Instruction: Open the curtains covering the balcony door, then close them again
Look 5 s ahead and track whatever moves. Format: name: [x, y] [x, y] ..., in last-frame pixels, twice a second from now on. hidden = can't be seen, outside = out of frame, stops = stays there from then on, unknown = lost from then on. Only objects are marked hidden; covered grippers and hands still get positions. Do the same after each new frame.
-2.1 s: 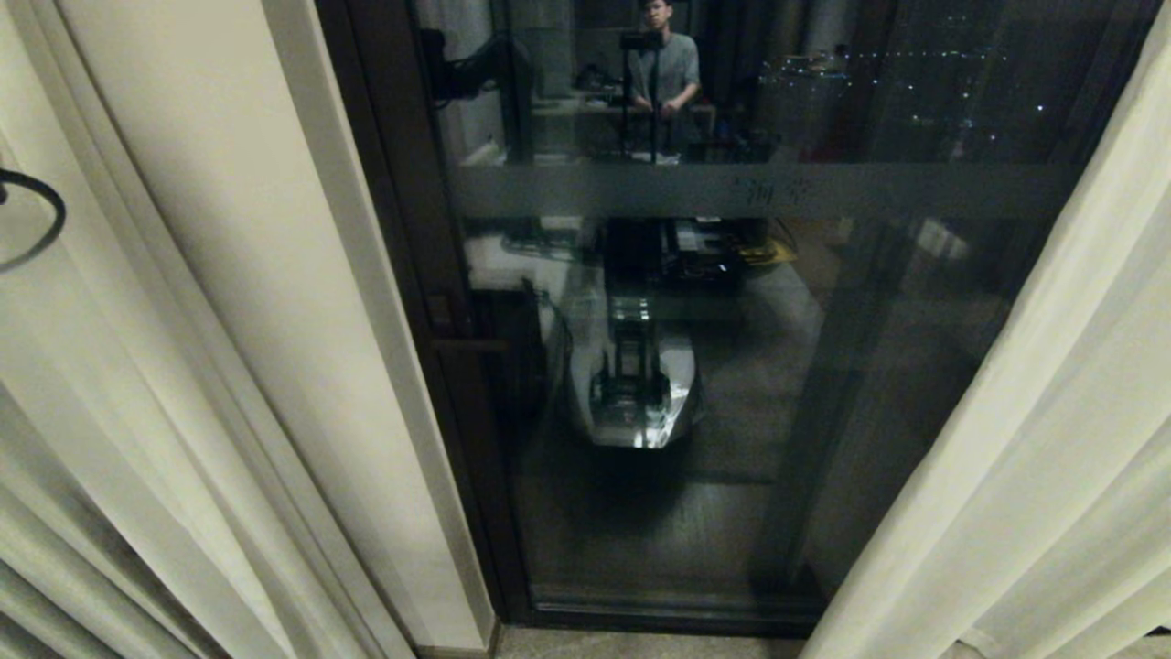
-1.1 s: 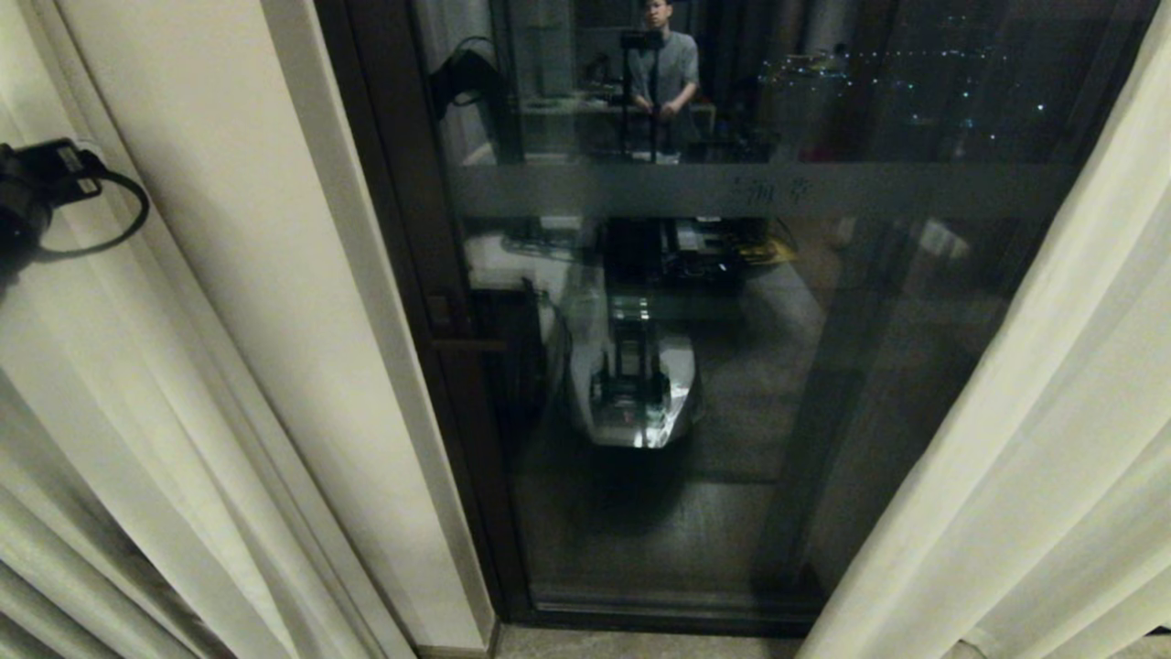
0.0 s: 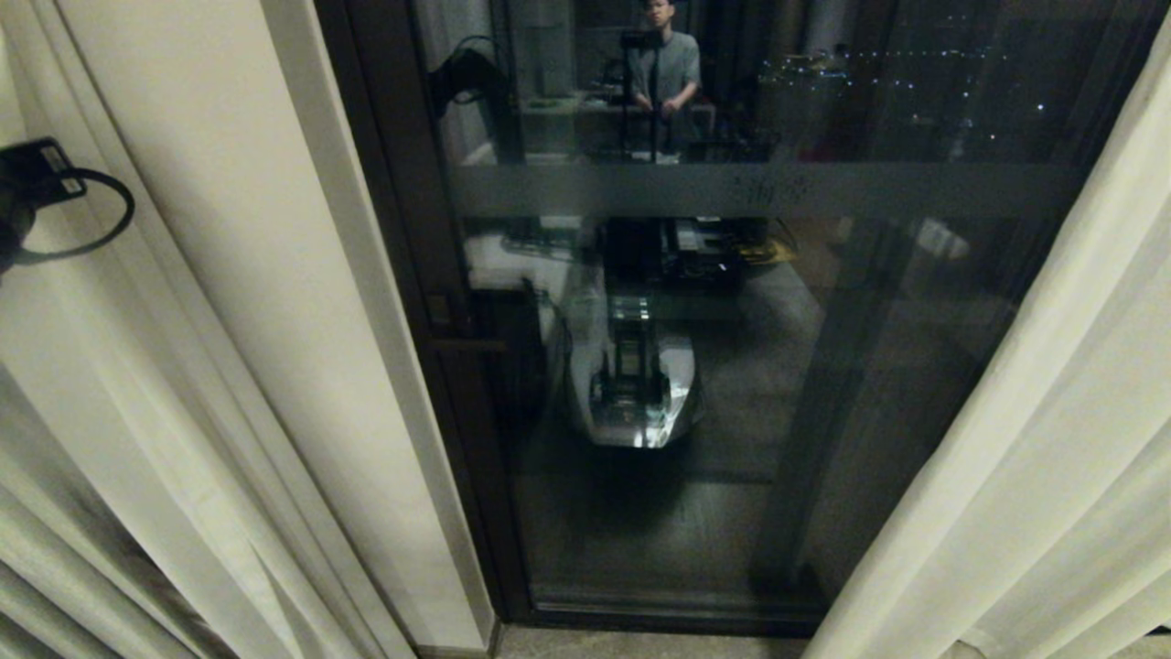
white sheer curtain: [137, 388] [141, 383] [151, 372] [186, 361] [229, 353] [232, 351] [218, 356] [216, 361] [214, 362] stops
white sheer curtain: [1054, 439] [1054, 439] [1054, 439] [1054, 439] [1054, 439] [1054, 439] [1054, 439] [1052, 435] [1039, 410] [1014, 377] [976, 356]
robot's left gripper: [18, 171] [9, 151] [25, 108] [143, 80] [242, 74] [241, 75] [223, 98] [234, 90] [243, 94] [247, 93] [259, 90]

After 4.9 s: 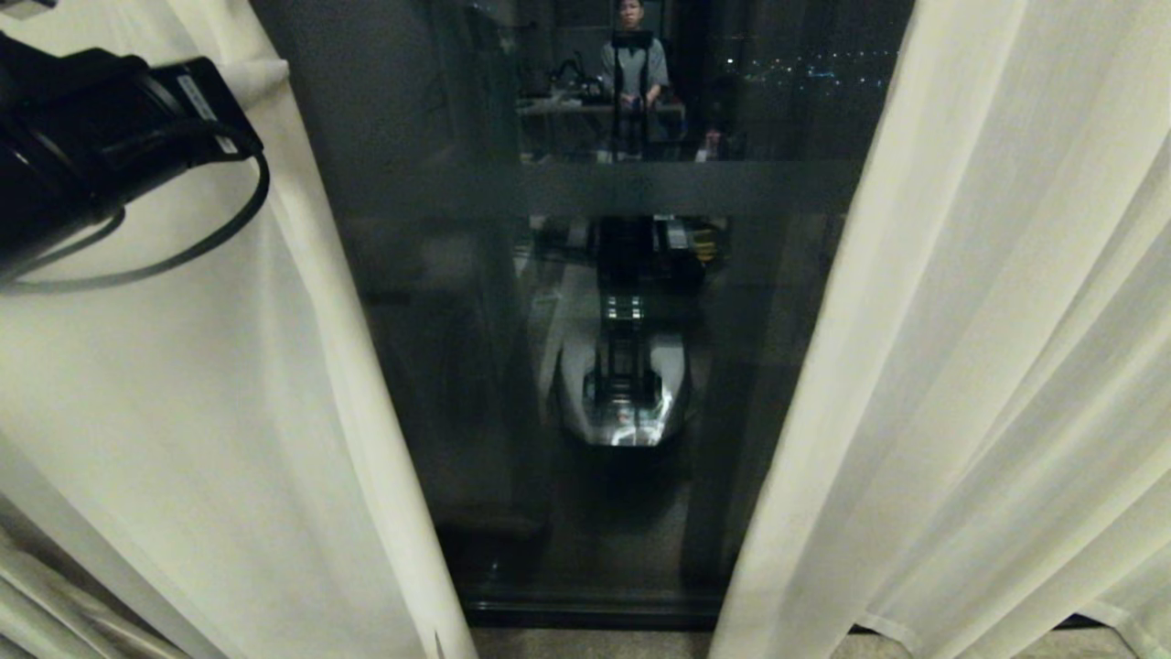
white sheer curtain: [207, 366] [203, 368] [201, 370] [198, 371] [196, 372] [194, 372] [194, 372] [194, 372] [200, 370] [218, 361] [264, 342]
white sheer curtain: [981, 359] [943, 340] [902, 326] [863, 317] [826, 311] [781, 308] [757, 308] stops
robot's left gripper: [258, 90] [263, 86] [265, 86] [266, 87] [265, 90] [268, 89] [270, 85] [270, 83] [271, 76] [289, 40] outside

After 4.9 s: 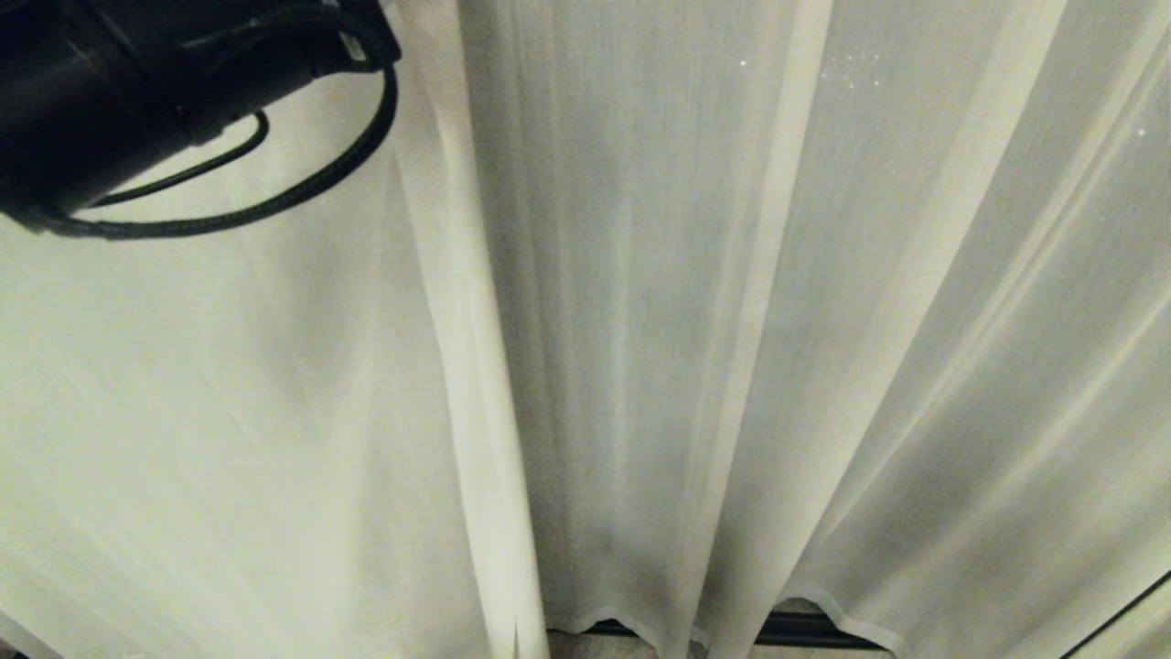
white sheer curtain: [252, 344] [338, 330] [368, 327] [356, 332] [281, 345] [238, 348] [223, 352] [210, 361] [193, 370] [176, 375] [172, 375]
robot's left gripper: outside outside [799, 5] [672, 41] [486, 96] [415, 148] [408, 158] [367, 158] [208, 240] [40, 334] outside

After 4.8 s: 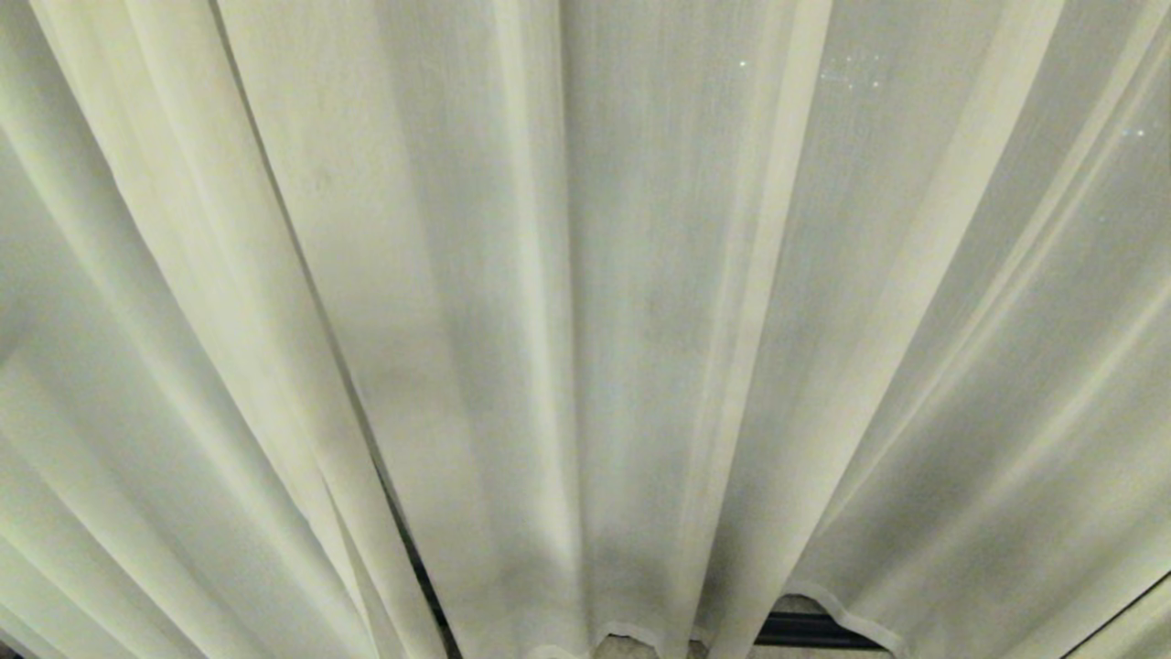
white sheer curtain: [170, 375] [175, 374] [178, 372] [182, 370] [183, 370] [183, 370] [183, 370] [162, 380] [143, 414] [123, 450] [110, 480]
white sheer curtain: [750, 308] [750, 308] [750, 308] [750, 308] [750, 308] [750, 308] [750, 308] [726, 306] [689, 303] [652, 299] [615, 297]
thick beige curtain: [1138, 632] [1138, 632] [1138, 632] [1138, 632] [1138, 632] [1138, 632] [1138, 632] [1130, 623] [1115, 601] [1099, 578] [1086, 555]

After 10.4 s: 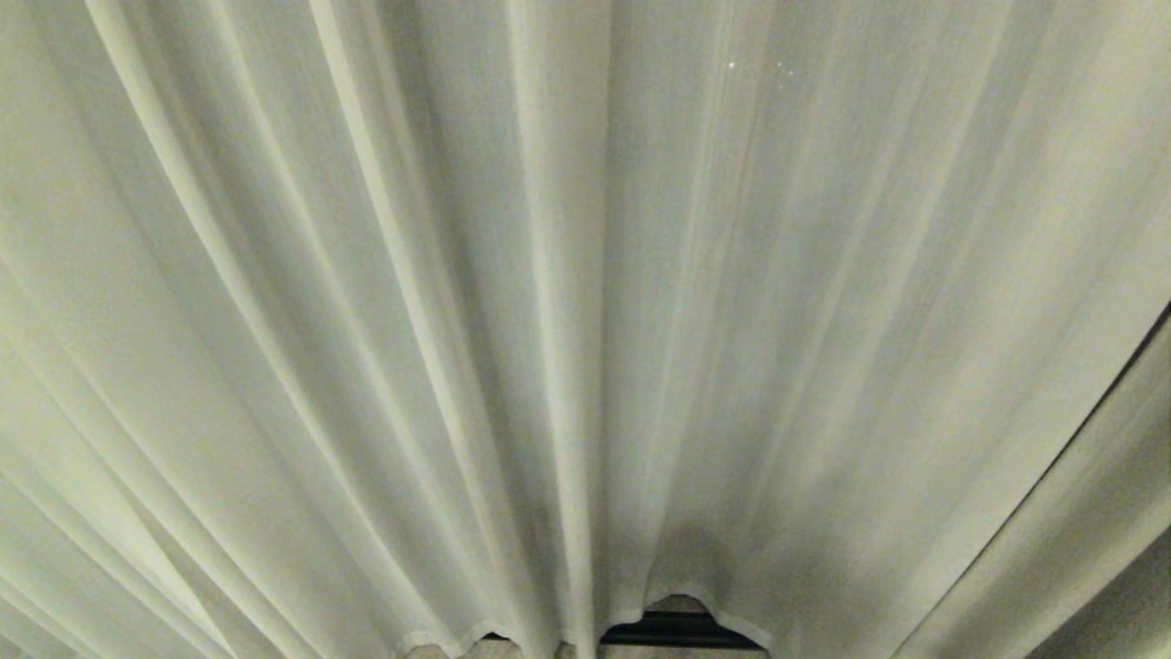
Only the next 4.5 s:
thick beige curtain: [1081, 546] [1082, 546] [1087, 553] [1073, 523] [1066, 498] [1063, 476] [1060, 454] [1053, 433] [1036, 412] [1012, 376]
robot's right gripper: outside outside outside outside outside outside outside [1152, 288] [1077, 311] [964, 255]

